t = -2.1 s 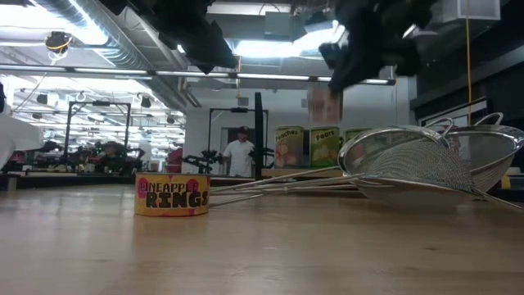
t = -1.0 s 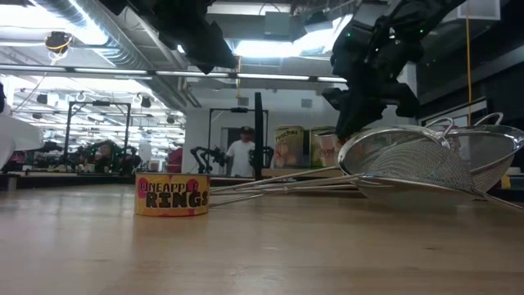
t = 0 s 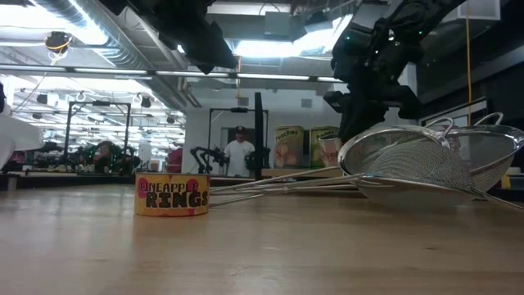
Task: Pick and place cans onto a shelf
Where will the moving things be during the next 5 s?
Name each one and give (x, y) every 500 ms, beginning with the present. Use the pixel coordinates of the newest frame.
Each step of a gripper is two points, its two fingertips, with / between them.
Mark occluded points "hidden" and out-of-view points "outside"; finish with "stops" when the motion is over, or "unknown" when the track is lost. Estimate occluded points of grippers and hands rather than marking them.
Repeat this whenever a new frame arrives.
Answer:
robot's left gripper: (235, 62)/(229, 55) (235, 62)/(229, 55) (235, 62)/(229, 55) (235, 62)/(229, 54) (235, 62)/(229, 54) (225, 65)/(220, 55) (188, 47)/(177, 35) (160, 89)/(143, 81) (161, 160)/(147, 161) (165, 159)/(151, 160) (161, 181)/(148, 184)
robot's right gripper: (342, 141)/(340, 141) (344, 143)/(339, 142) (344, 143)/(339, 142) (338, 137)/(333, 135) (330, 123)/(324, 121) (328, 105)/(321, 105) (338, 88)/(328, 89) (344, 80)/(333, 83) stops

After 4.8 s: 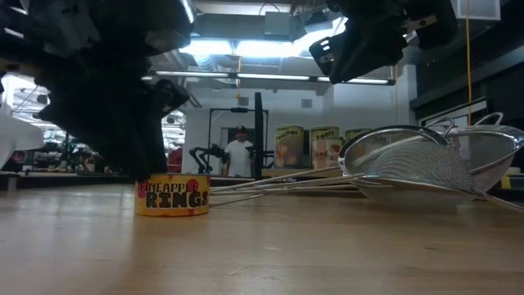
yellow pineapple rings can: (172, 195) (168, 195) (161, 195) (184, 125) (227, 112) (265, 103) (269, 103) (271, 104) (273, 104) (287, 96) (323, 87)
robot's left gripper: (162, 175)/(148, 177) (158, 182)/(148, 184) (150, 180)/(149, 180) (169, 100)/(168, 100) (216, 86)/(216, 85) (258, 79)/(258, 79) (263, 79)/(263, 79) (264, 79)/(264, 78) (265, 79)/(264, 78) (268, 78)/(262, 71) (280, 75)/(276, 69)
robot's right gripper: (343, 79)/(333, 82) (343, 79)/(332, 82) (343, 79)/(332, 82) (311, 47)/(301, 54) (301, 11)/(284, 25) (291, 30)/(273, 43) (291, 70)/(271, 82) (287, 81)/(275, 88) (282, 85)/(281, 85) (289, 76)/(288, 77) (338, 63)/(336, 64)

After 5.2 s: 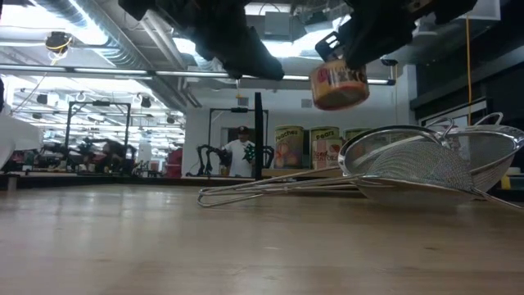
yellow pineapple rings can: (339, 84) (308, 69) (299, 89) (294, 111) (293, 140) (293, 152) (293, 153) (294, 154) (294, 155) (292, 159) (292, 161)
robot's right gripper: (347, 66)/(346, 67) (310, 56)/(309, 56) (303, 86)/(302, 86) (294, 105)/(294, 105) (293, 141)/(292, 141) (294, 146)/(293, 145) stops

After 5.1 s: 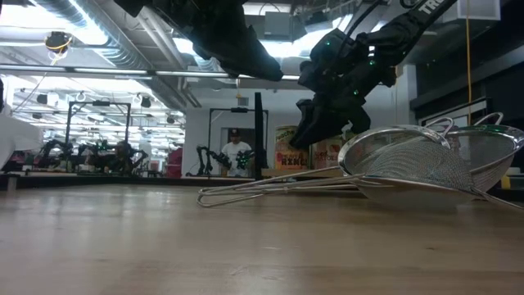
robot's left gripper: (279, 74)/(276, 69) (301, 27)/(300, 21) outside outside (140, 32)/(137, 28) (131, 61)/(127, 57) (136, 59)/(132, 57) (142, 74)/(139, 72) stops
robot's right gripper: (297, 147)/(292, 144) (281, 100)/(276, 100) (313, 4)/(306, 11) outside outside outside outside outside outside outside (467, 10)/(447, 22)

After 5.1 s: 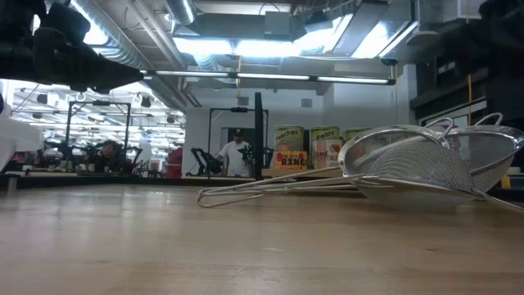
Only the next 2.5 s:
robot's right gripper: (462, 27)/(442, 38) (429, 61)/(417, 69) (424, 70)/(413, 76) stops

